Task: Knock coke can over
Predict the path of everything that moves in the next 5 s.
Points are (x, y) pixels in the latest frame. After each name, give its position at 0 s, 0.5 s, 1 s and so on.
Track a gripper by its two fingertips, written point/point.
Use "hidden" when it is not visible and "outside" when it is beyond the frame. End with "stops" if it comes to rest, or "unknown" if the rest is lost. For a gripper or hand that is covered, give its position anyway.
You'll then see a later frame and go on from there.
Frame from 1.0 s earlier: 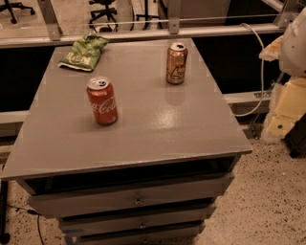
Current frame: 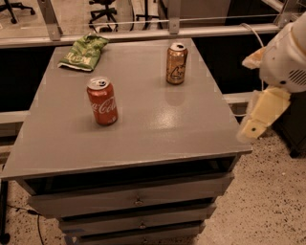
red Coca-Cola can: (103, 101) (103, 101) (103, 101) (103, 101) (103, 101) (104, 99) (106, 95) (109, 91) (115, 88) (120, 94) (120, 104)
robot gripper: (243, 139)/(243, 64) (190, 136)/(199, 76) (152, 130)/(165, 79) (123, 123)/(138, 78) (104, 117)/(122, 76) (93, 111)/(110, 75) (95, 102)/(108, 76) (100, 97)/(107, 77) (109, 98)/(108, 77) (116, 108)/(109, 84) (118, 120)/(108, 94)

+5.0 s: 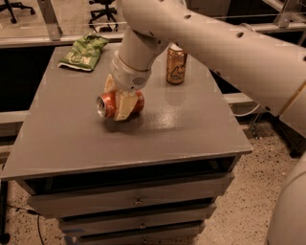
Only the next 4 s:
red Coca-Cola can: (120, 104) (115, 110) (112, 115) (113, 118) (114, 119) (114, 118) (112, 116) stops
robot gripper: (118, 120)/(108, 94) (114, 126)/(101, 99) (113, 133)/(96, 102) (128, 141)/(87, 94) (134, 140)/(88, 93) (143, 137)/(96, 91) (160, 128)/(119, 80) (176, 121)/(146, 70) (192, 119)/(175, 68)

